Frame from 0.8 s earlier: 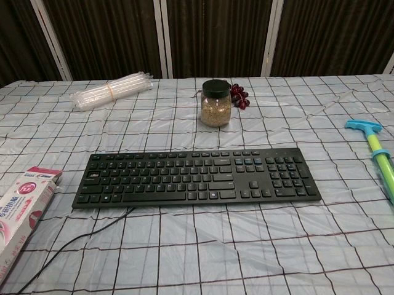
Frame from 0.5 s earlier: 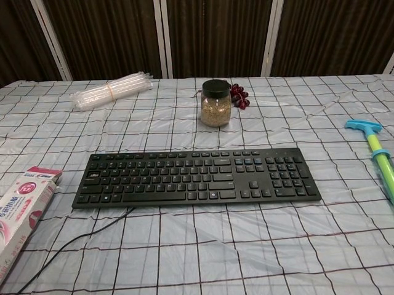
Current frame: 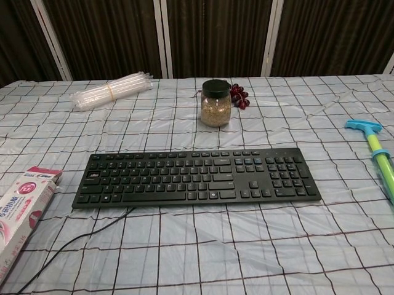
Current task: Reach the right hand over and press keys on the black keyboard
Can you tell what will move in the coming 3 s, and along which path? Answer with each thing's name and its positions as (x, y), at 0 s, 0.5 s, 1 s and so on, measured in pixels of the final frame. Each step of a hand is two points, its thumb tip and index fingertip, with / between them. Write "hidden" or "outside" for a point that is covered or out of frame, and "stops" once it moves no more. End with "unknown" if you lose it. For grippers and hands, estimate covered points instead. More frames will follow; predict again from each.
five-fingered robot hand: outside (393, 141)/(371, 105) (288, 184)/(269, 152) (288, 186)/(272, 160) (285, 190)/(270, 166) (282, 192)/(269, 168) (280, 185)/(265, 160)

